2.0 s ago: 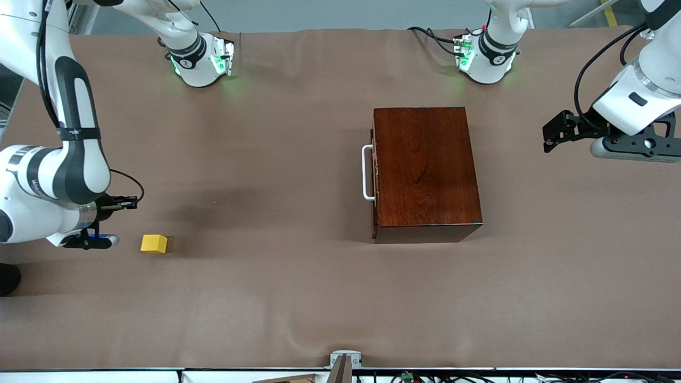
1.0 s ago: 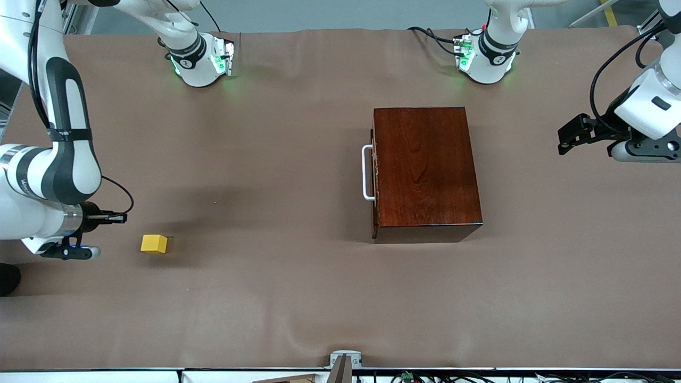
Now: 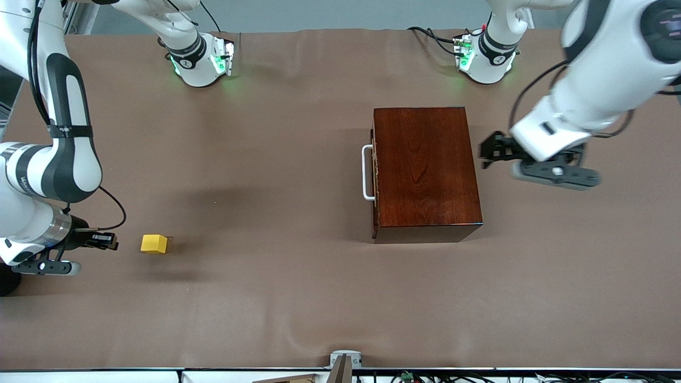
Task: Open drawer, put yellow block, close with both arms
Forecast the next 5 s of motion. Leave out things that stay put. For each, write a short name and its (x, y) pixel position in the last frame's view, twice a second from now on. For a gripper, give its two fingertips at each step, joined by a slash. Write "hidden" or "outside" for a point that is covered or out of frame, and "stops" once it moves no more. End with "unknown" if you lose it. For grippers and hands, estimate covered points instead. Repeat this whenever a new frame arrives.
wooden drawer with white handle: (420, 173) (420, 173) (420, 173) (420, 173) (420, 173) (420, 173) (420, 173) (420, 173) (418, 173) (410, 173) (399, 173)
robot's left gripper: (484, 166)/(526, 173) (401, 168)/(440, 170) (359, 162)/(397, 162) (325, 165)/(359, 167) (327, 172)/(357, 174) (335, 172)/(364, 173) (338, 173)/(367, 174) (337, 172)/(366, 172) (335, 171)/(364, 171) (324, 172)/(353, 171) (314, 172)/(343, 172)
robot's right gripper: (106, 246)/(116, 246) (89, 241)/(121, 242) (76, 235)/(110, 236) (88, 253)/(122, 253) (80, 270)/(116, 265) (78, 271)/(114, 267) (118, 247)/(148, 247) (127, 240)/(157, 240) (132, 242)/(161, 243) (136, 241)/(164, 242) (140, 245)/(167, 246)

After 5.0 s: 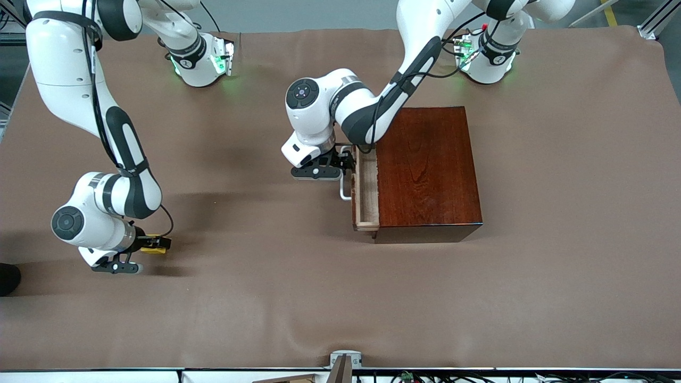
yellow block: (154, 244) (153, 245) (149, 246) (140, 248) (125, 248) (141, 250) (187, 234) (236, 217) (285, 191) (318, 178) (337, 176)
wooden drawer with white handle: (399, 173) (387, 174) (381, 174) (369, 174) stops
robot's left gripper: (314, 172)/(343, 172) (301, 171)/(331, 173) (293, 173)/(323, 174) (284, 171)/(314, 174) (276, 168)/(306, 172) (286, 172)/(319, 172) (402, 167)/(444, 161) (541, 160)/(586, 156) (565, 150)/(610, 151) (565, 152)/(610, 153) (574, 154)/(619, 154)
robot's right gripper: (140, 245)/(167, 246) (145, 245)/(164, 246) (144, 247)/(160, 246) (134, 252)/(150, 246) (117, 255)/(132, 241) (135, 259)/(147, 242) (172, 249)/(179, 230) (241, 223)/(240, 204) (286, 197)/(282, 178) (324, 180)/(319, 163) (340, 181)/(338, 164)

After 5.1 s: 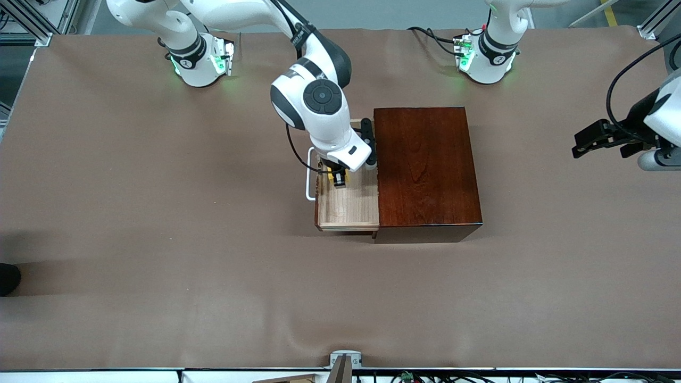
yellow block: (339, 177) (347, 177) (349, 176) (350, 176) stops
robot's left gripper: (576, 154)/(621, 154) (580, 155)/(625, 154) (580, 156)/(625, 155) (580, 156)/(625, 155) (580, 159)/(625, 158) (536, 159)/(581, 164) (425, 122)/(464, 141) (347, 122)/(368, 153) (309, 146)/(314, 175) (309, 153)/(306, 180) (315, 153)/(313, 181)
robot's right gripper: (342, 183)/(340, 166) (350, 185)/(349, 169) (351, 190)/(351, 162) (325, 187)/(329, 156) (209, 224)/(231, 191) (90, 227)/(127, 199) (39, 178)/(85, 163) (35, 143)/(80, 141) (26, 137)/(69, 140) stops

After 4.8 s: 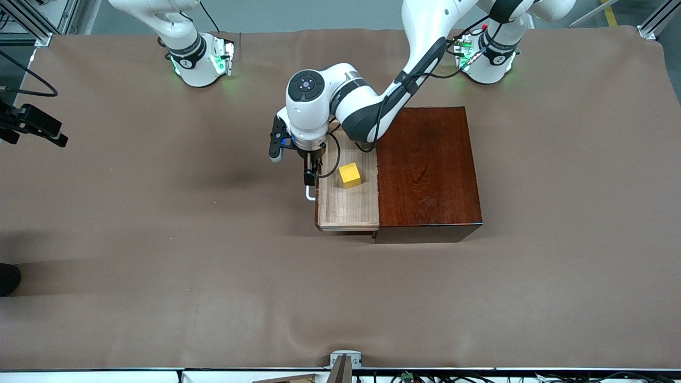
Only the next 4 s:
wooden drawer with white handle: (364, 174) (377, 174) (408, 174) (420, 173) stops
robot's left gripper: (314, 154)/(311, 182) (326, 155)/(325, 182) (359, 155)/(359, 183) (372, 157)/(372, 186) (356, 156)/(364, 182) (365, 135)/(395, 156) (474, 146)/(523, 153) (572, 165)/(617, 161) (577, 147)/(623, 146)

